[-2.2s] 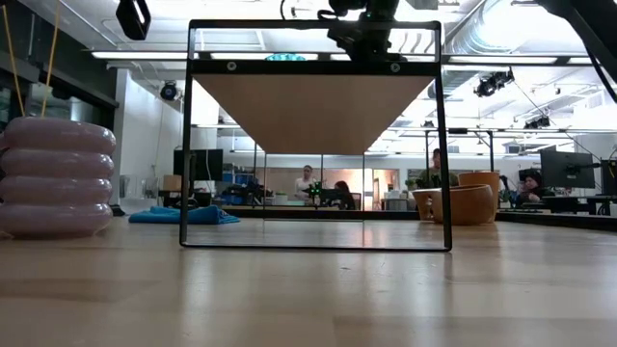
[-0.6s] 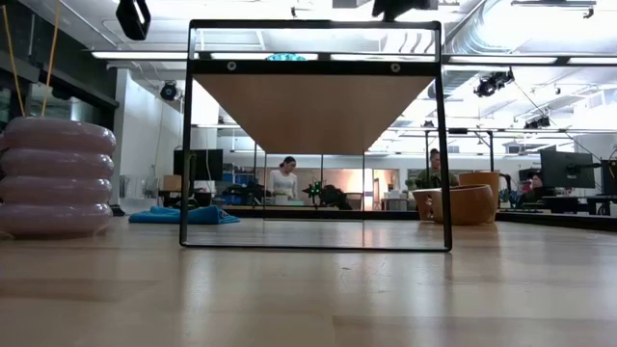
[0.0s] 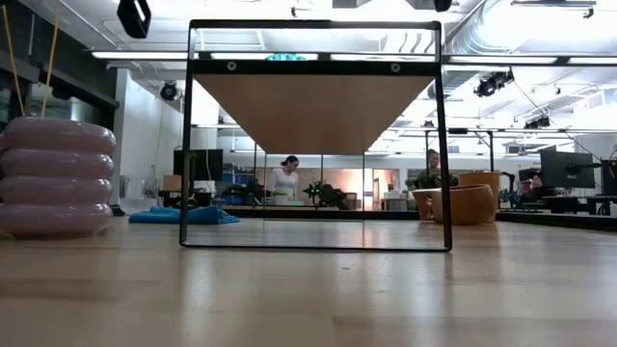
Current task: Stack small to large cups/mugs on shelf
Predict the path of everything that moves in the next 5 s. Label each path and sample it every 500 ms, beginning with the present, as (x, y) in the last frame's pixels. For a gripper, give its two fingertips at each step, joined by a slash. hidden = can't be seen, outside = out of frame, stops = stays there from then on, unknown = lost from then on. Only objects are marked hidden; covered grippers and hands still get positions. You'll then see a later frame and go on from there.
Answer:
robot's right gripper: outside outside outside outside outside outside outside outside outside/(570, 6) outside outside

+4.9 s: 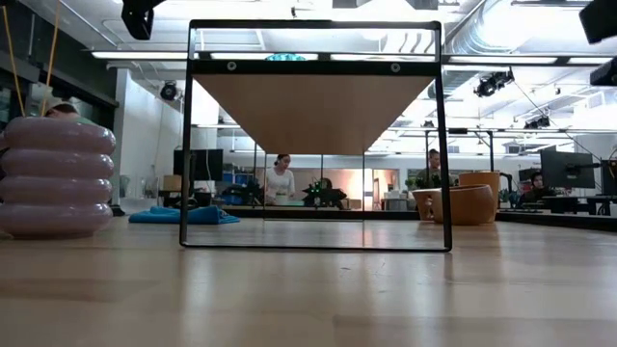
red translucent cup: hidden hidden (614, 35) (482, 17) hidden (362, 3) (364, 3) (363, 14) (355, 36) (344, 64) (343, 69)
robot's right gripper: outside outside outside outside outside outside outside (385, 2)/(385, 2) (374, 62)/(374, 62) (369, 87)/(369, 87) (365, 87)/(369, 89)

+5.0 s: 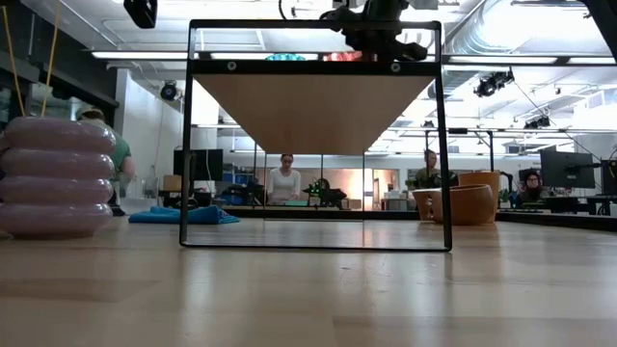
robot's right gripper: (365, 87)/(369, 89) (352, 84)/(361, 88) (351, 81)/(360, 85) (359, 42)/(366, 47) (425, 0)/(427, 10) outside outside outside (434, 3)/(438, 15) (467, 102)/(479, 104) (487, 143)/(499, 144)

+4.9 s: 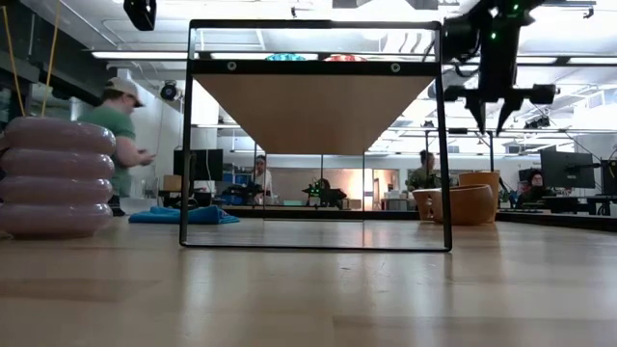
tall orange cup: (478, 197) (478, 197) (478, 197) (474, 191) (469, 163) (475, 105) (489, 68) hidden hidden hidden hidden
robot's right gripper: (484, 136)/(496, 137) (489, 169)/(501, 168) (488, 181)/(499, 181) (492, 185)/(493, 185) (490, 164)/(490, 164) (492, 92)/(492, 92) (474, 33)/(474, 33) outside outside outside outside

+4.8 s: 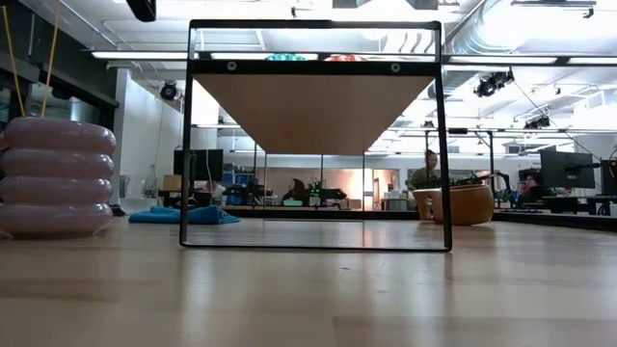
tall orange cup: hidden hidden (354, 101) (400, 113) (394, 138) (369, 154) (366, 159) stops
robot's right gripper: outside (409, 13)/(409, 13) (381, 81)/(381, 81) (417, 38)/(417, 38) (408, 97)/(408, 97) (401, 111)/(401, 111) (387, 92)/(406, 108) outside/(405, 11) outside outside outside

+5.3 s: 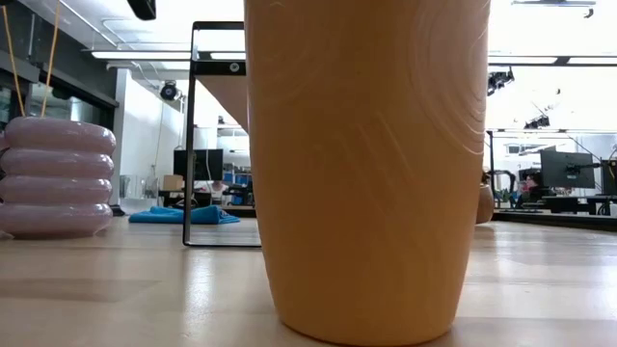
tall orange cup: (366, 159) (366, 159) (366, 159) (366, 159) (366, 159) (366, 159) (381, 141) (403, 114) hidden hidden hidden
robot's left gripper: outside outside outside outside outside (270, 44)/outside (300, 34)/(305, 30) outside outside outside outside

